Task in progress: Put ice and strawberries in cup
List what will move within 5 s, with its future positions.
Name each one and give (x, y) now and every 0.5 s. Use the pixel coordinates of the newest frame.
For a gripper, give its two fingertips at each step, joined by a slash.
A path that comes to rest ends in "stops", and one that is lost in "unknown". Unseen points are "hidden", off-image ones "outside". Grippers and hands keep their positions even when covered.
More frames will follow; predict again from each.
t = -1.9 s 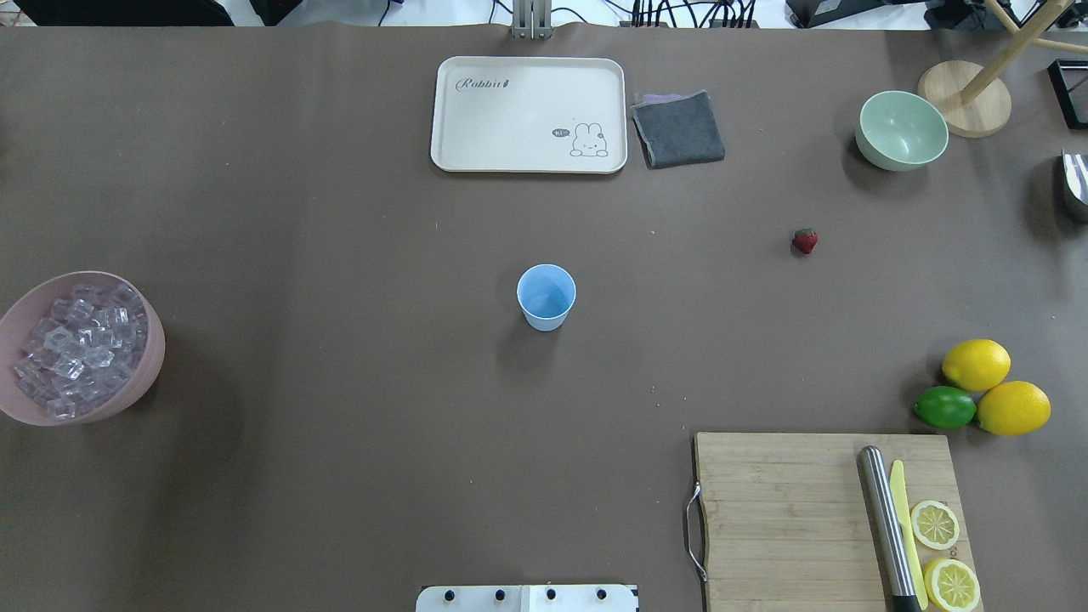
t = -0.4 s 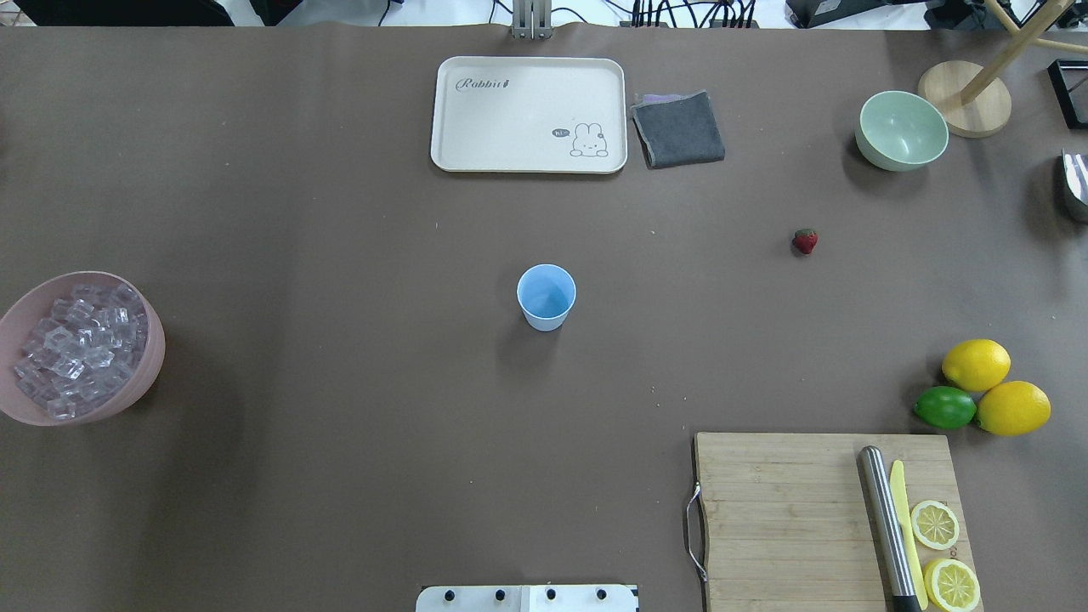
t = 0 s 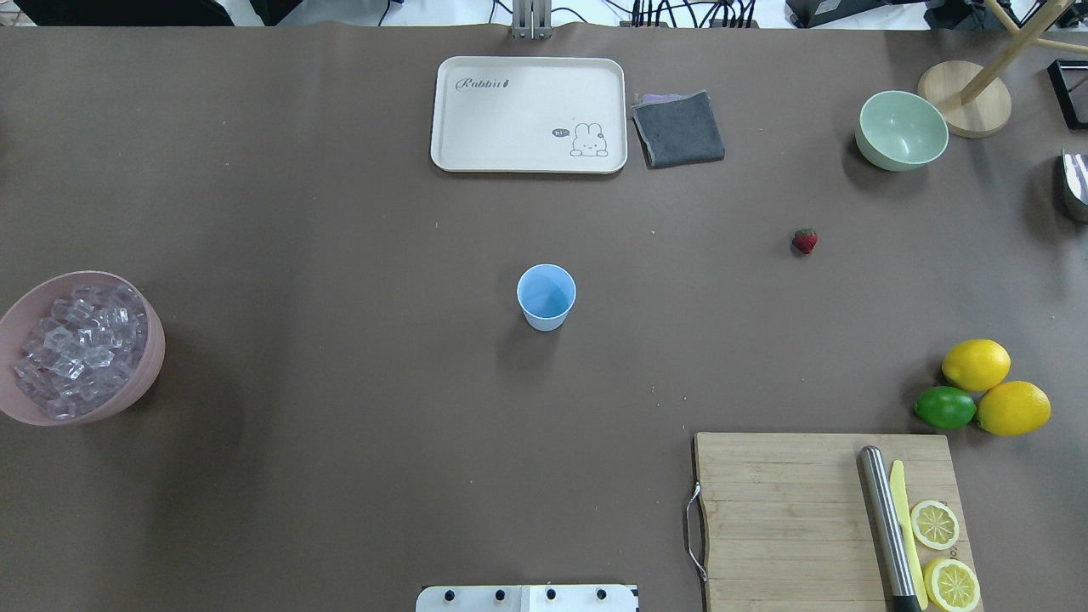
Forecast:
clear ice cube: (88, 338) (88, 338) (88, 338) (88, 338) (88, 338) (88, 338) (88, 344) (87, 348) (84, 353) stops
robot's left gripper: outside outside outside (7, 283)/(70, 302) (41, 322)/(100, 347) (38, 327)/(88, 357) (44, 323)/(91, 356) (46, 322)/(88, 358) (46, 322)/(87, 360) stops

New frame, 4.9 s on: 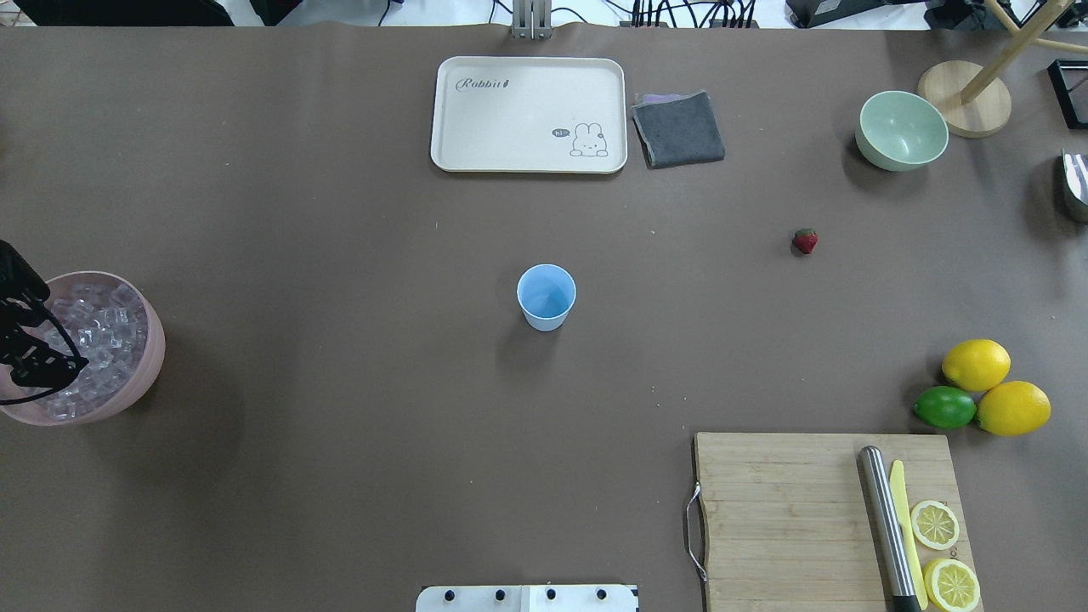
clear ice cube: (80, 359) (80, 361) (80, 362) (80, 363) (80, 363) (75, 359) (61, 336) (68, 281) (129, 212) (295, 196) (443, 224)
robot's left gripper: (45, 323)/(82, 366) (45, 325)/(81, 367) (47, 327)/(83, 370) (54, 332)/(86, 372) (65, 341)/(85, 366) (61, 343)/(80, 367) (42, 320)/(61, 343) (35, 273)/(56, 293) (96, 203)/(121, 214) (278, 197)/(306, 195) (419, 235)/(450, 228)

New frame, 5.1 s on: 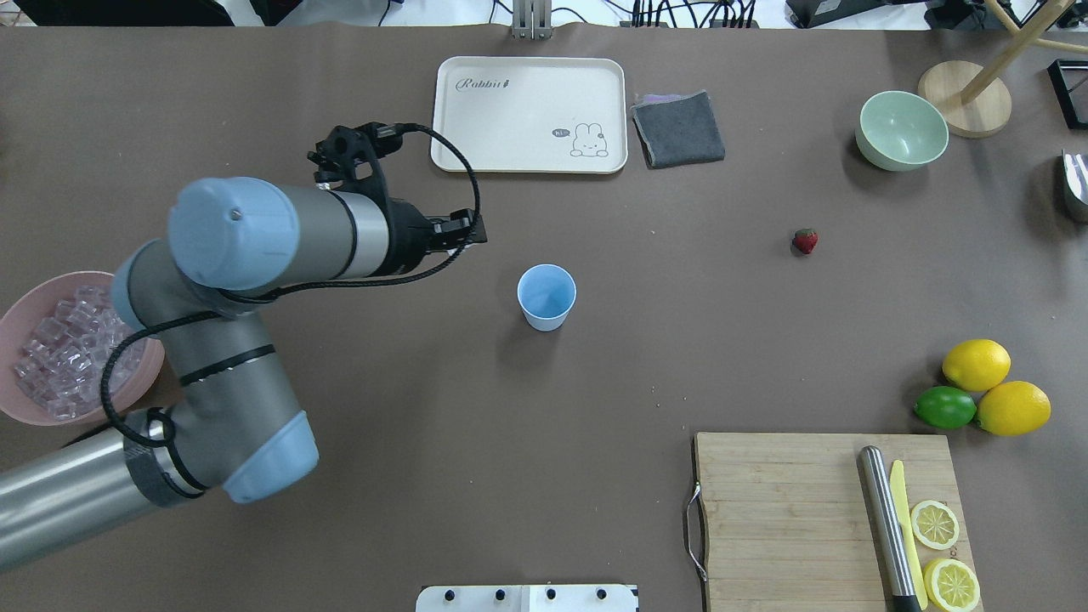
clear ice cube: (478, 231) (509, 247) (540, 262) (569, 278) (558, 297) (549, 309) stops
robot's left gripper: (448, 243)/(479, 235) (516, 265)/(548, 256) (540, 269)/(572, 261) (532, 279)/(565, 272) (530, 283)/(563, 278) (511, 290)/(575, 282) (437, 301)/(503, 303) (291, 291)/(356, 309) (122, 270)/(189, 297) (78, 298)/(137, 325) (86, 317)/(133, 344)

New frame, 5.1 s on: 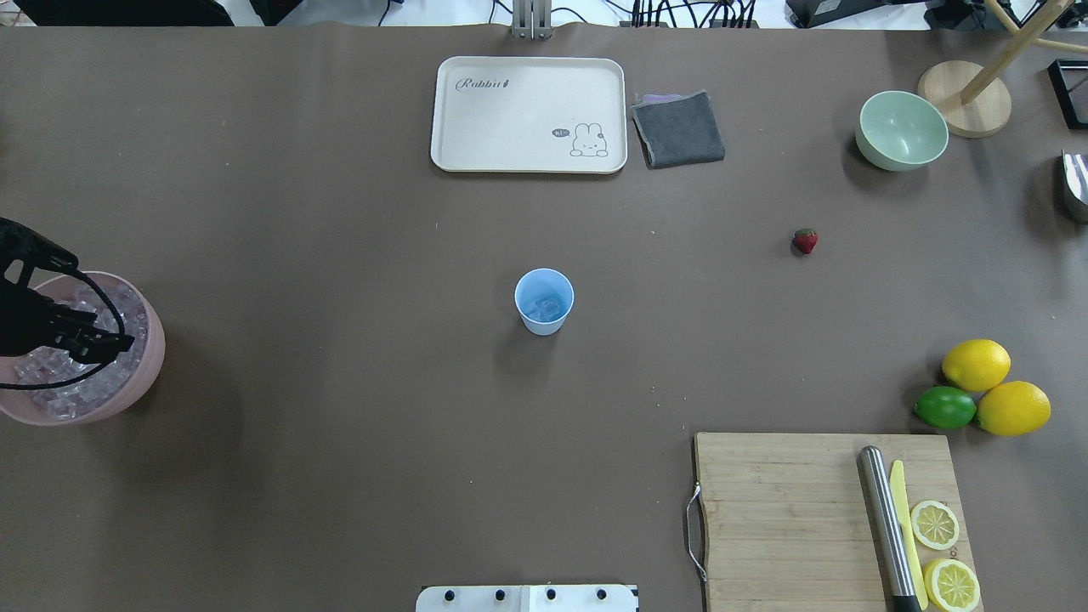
robot's left gripper: (91, 321)/(132, 345) (97, 321)/(126, 341) (89, 310)/(118, 330) (100, 301)/(130, 321) (105, 304)/(129, 321) (115, 313)/(116, 314) (93, 301)/(102, 307) (53, 291)/(104, 322) (55, 300)/(108, 324) (46, 318)/(102, 338) (61, 334)/(116, 351)

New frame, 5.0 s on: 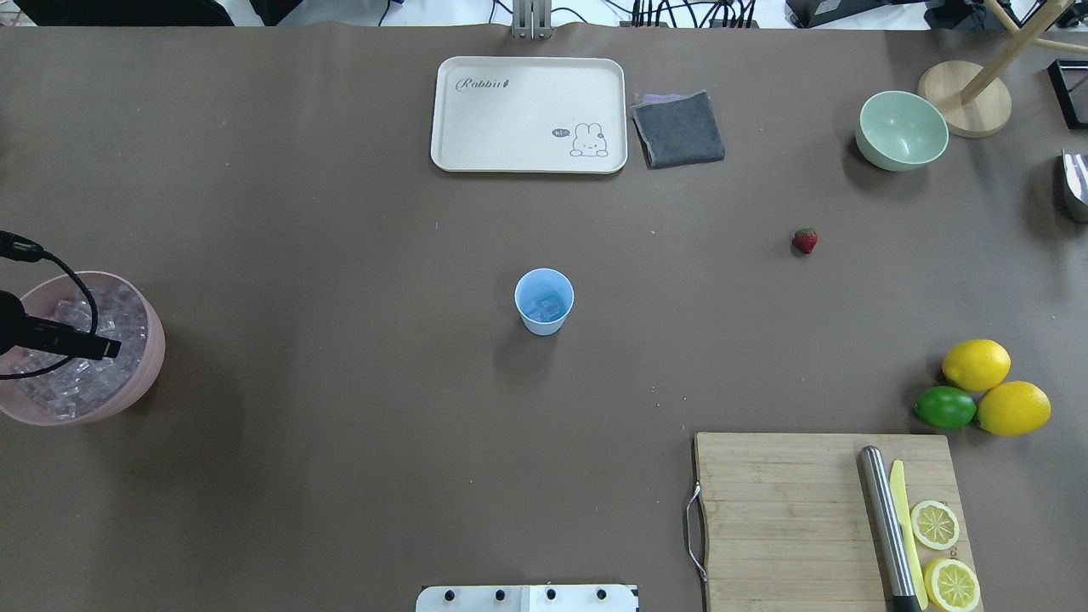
clear ice cube: (100, 357) (100, 357) (101, 356) (105, 350) (104, 350) (90, 334) (137, 275) (257, 256) (394, 249) (519, 245) (544, 262)
robot's left gripper: (61, 334)/(116, 350) (66, 336)/(120, 353) (82, 338)/(127, 354) (103, 344)/(120, 350) (102, 345)/(115, 350) (90, 332)/(103, 337) (124, 282)/(136, 285) (276, 230)/(288, 226) (414, 253)/(428, 247) (509, 255)/(524, 249) (530, 275)/(545, 269)

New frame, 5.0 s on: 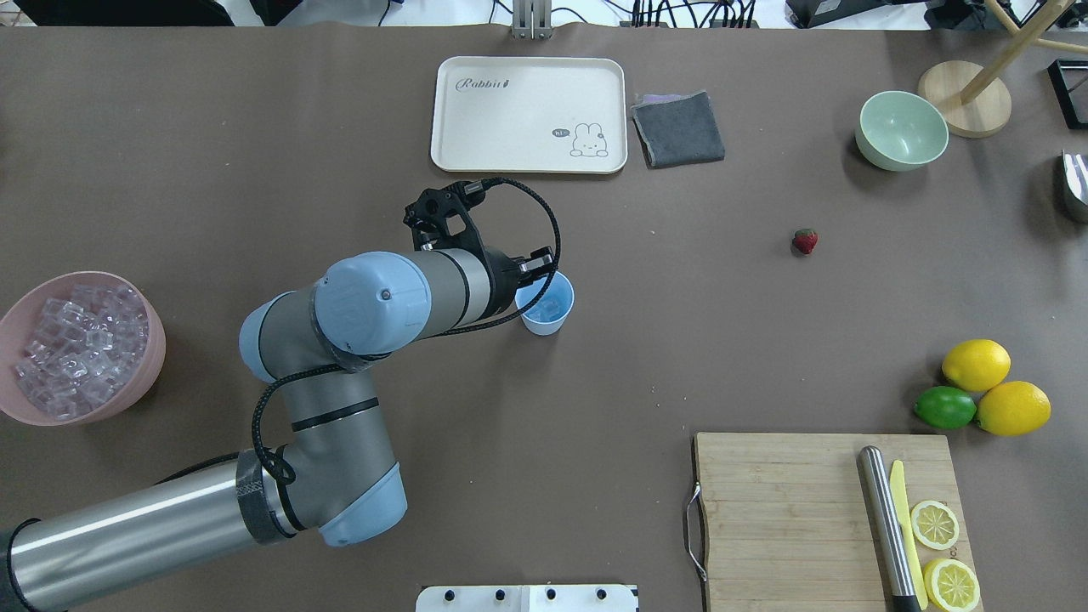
clear ice cube: (544, 262) (549, 276) (536, 303) stops
robot's left gripper: (529, 275)/(545, 269) (538, 281)/(555, 275) (496, 291)/(554, 277) (370, 285)/(439, 289) (76, 224)/(149, 254) outside outside outside outside stops
robot's right gripper: outside outside outside outside outside outside (992, 167)/(1070, 169) (830, 193)/(896, 198) (791, 211)/(851, 214) (785, 233)/(835, 234) (787, 240)/(828, 240)

